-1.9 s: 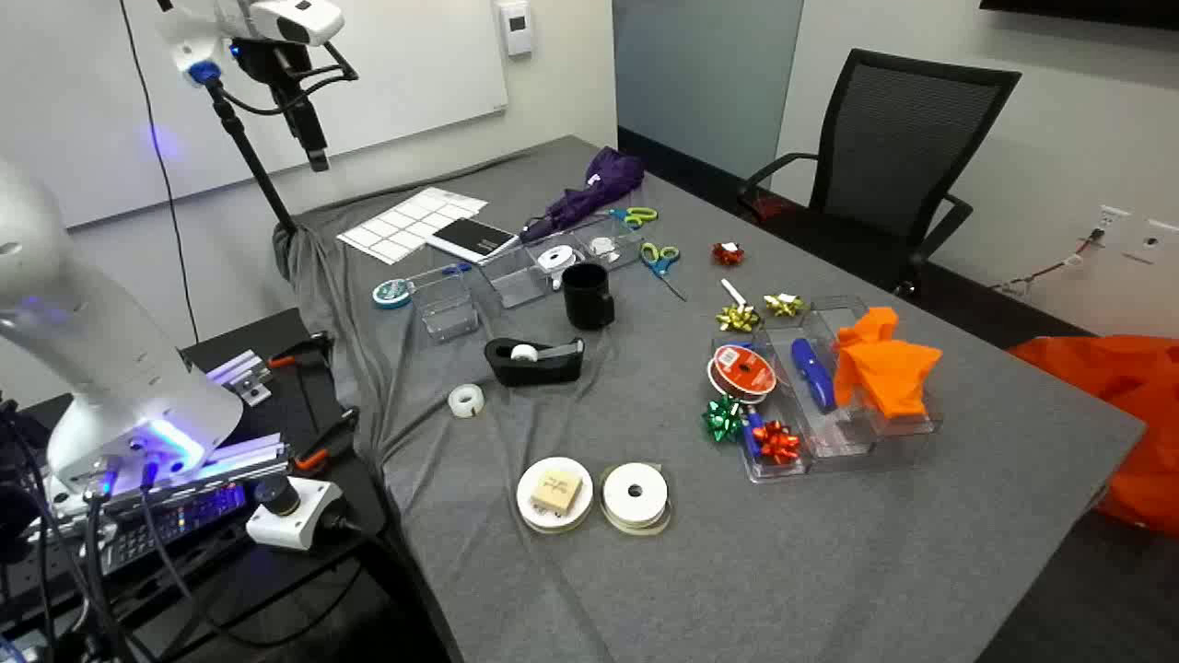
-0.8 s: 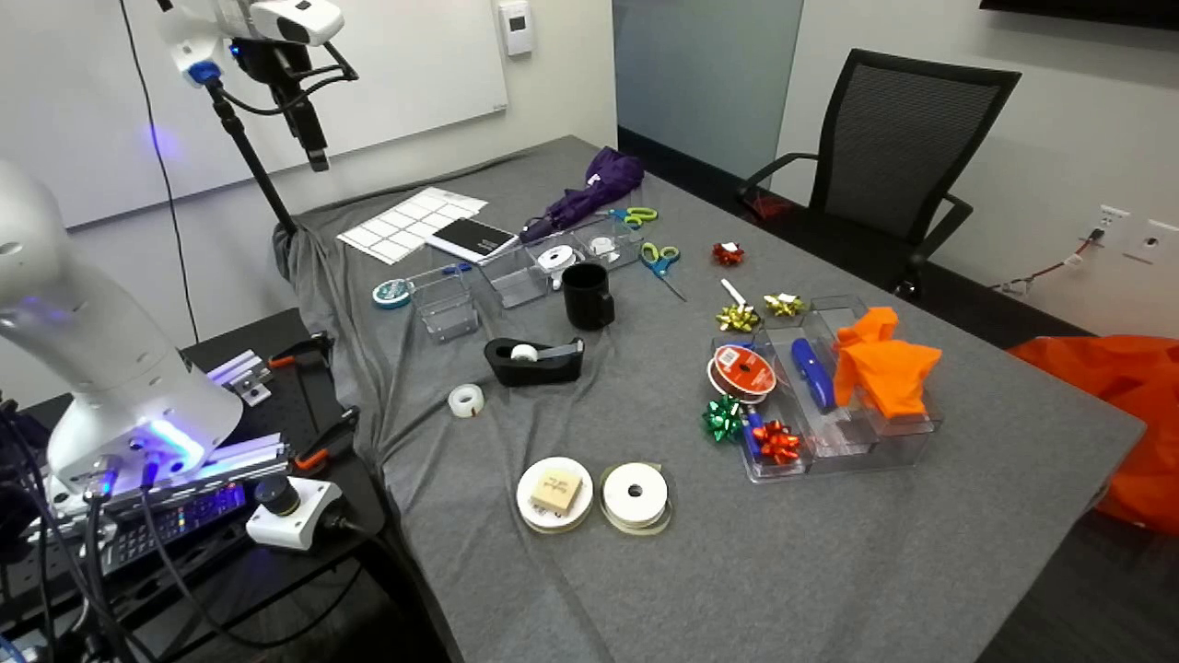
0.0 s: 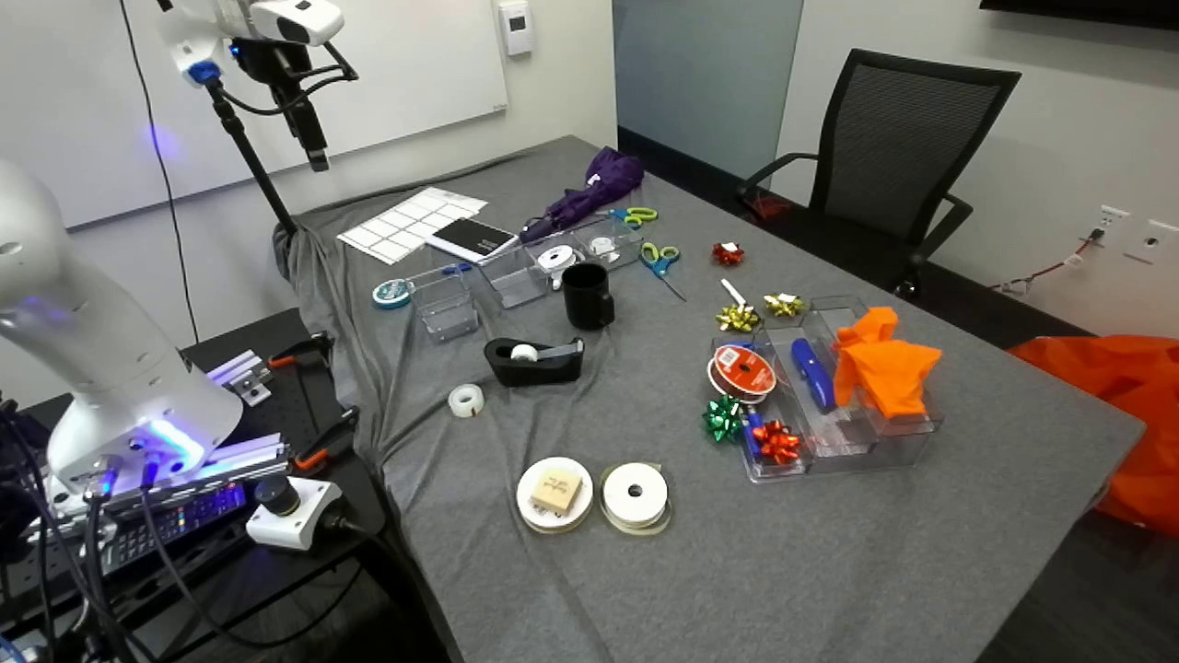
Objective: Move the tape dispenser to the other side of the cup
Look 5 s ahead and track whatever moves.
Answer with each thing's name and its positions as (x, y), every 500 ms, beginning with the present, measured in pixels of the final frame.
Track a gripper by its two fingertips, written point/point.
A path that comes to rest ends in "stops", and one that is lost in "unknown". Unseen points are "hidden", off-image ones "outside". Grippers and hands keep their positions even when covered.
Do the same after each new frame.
gripper: (324, 166)/(303, 135) (325, 165)/(305, 134) (354, 186)/(354, 146) (377, 219)/(390, 174) (378, 218)/(391, 173) (430, 240)/(449, 201) (481, 284)/(495, 249) (498, 298)/(509, 265) (503, 314)/(514, 280) (509, 352)/(516, 319) (516, 371)/(519, 337)

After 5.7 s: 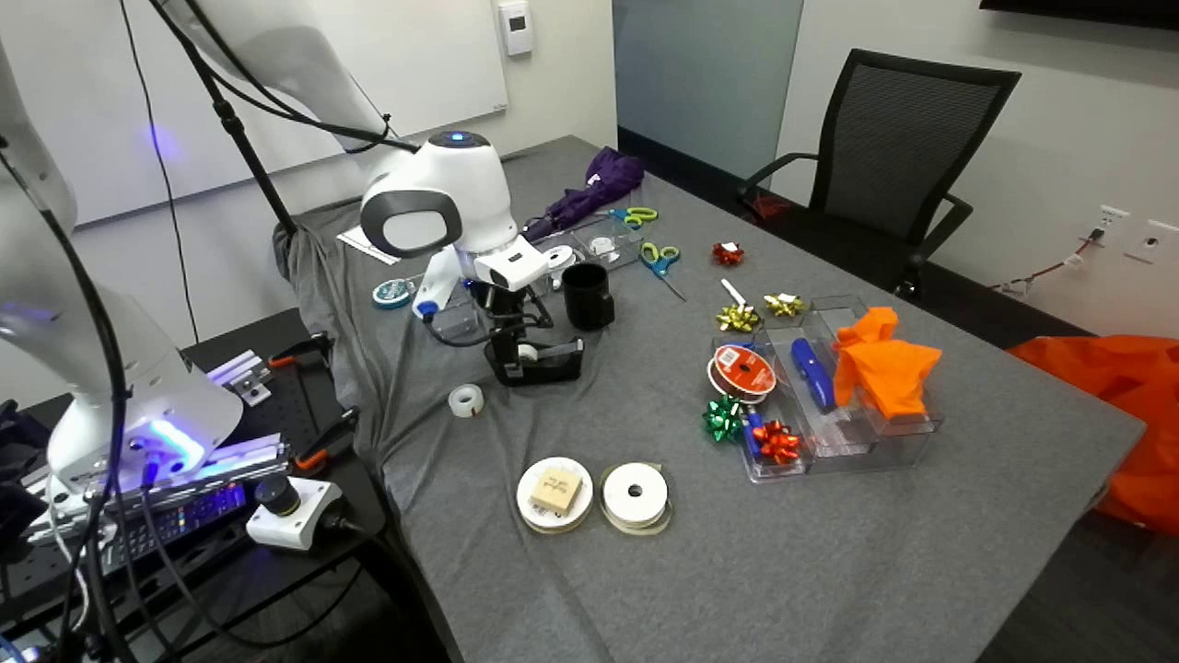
black tape dispenser: (534, 361) (534, 361) (534, 361) (536, 356) (532, 309) (529, 230) (584, 206) (626, 204) (648, 229) (652, 258) (655, 263)
gripper: (518, 372)/(520, 338) (527, 379)/(528, 345) (537, 378)/(538, 354) (537, 376)/(539, 352) (529, 333)/(536, 308) (516, 242)/(535, 221) (573, 194)/(601, 177) (619, 216)/(648, 204) (637, 241)/(664, 232) (641, 269)/(667, 260) (644, 276)/(669, 267)

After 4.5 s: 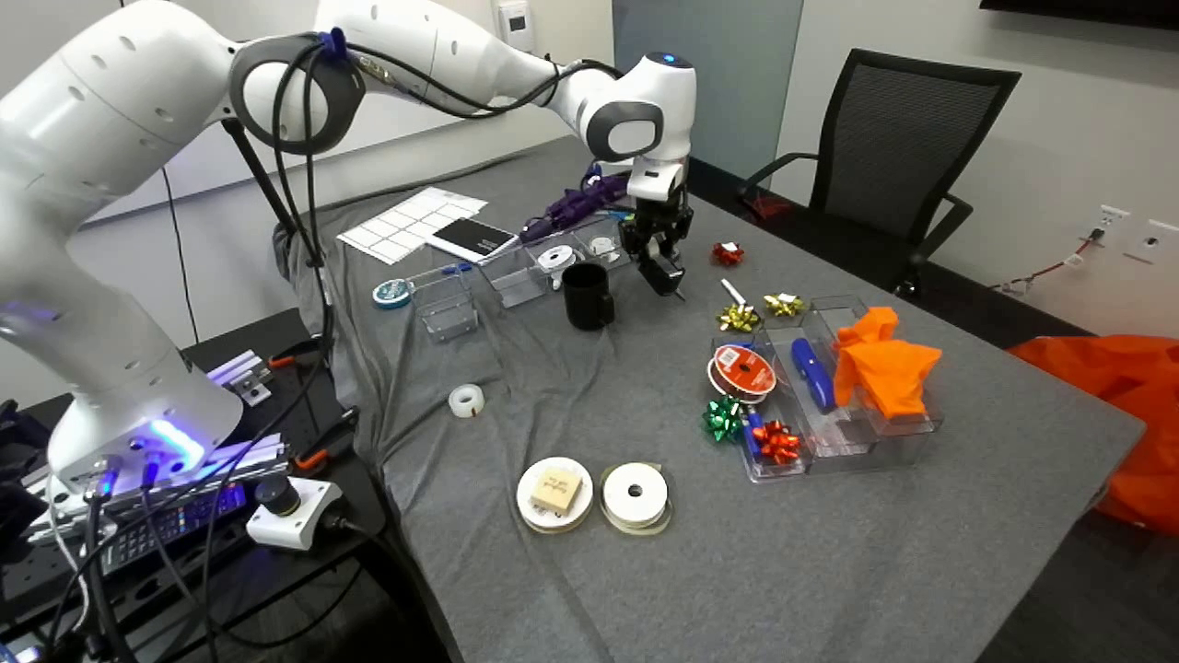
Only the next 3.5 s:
black tape dispenser: (652, 258) (655, 263) (658, 271) (660, 284) stops
gripper: (641, 268)/(667, 260) (644, 276)/(669, 267) (647, 275)/(676, 265) (651, 263)/(687, 248) (662, 235)/(692, 216) (671, 238)/(691, 216) (689, 261)/(695, 234) (669, 288)/(668, 258)

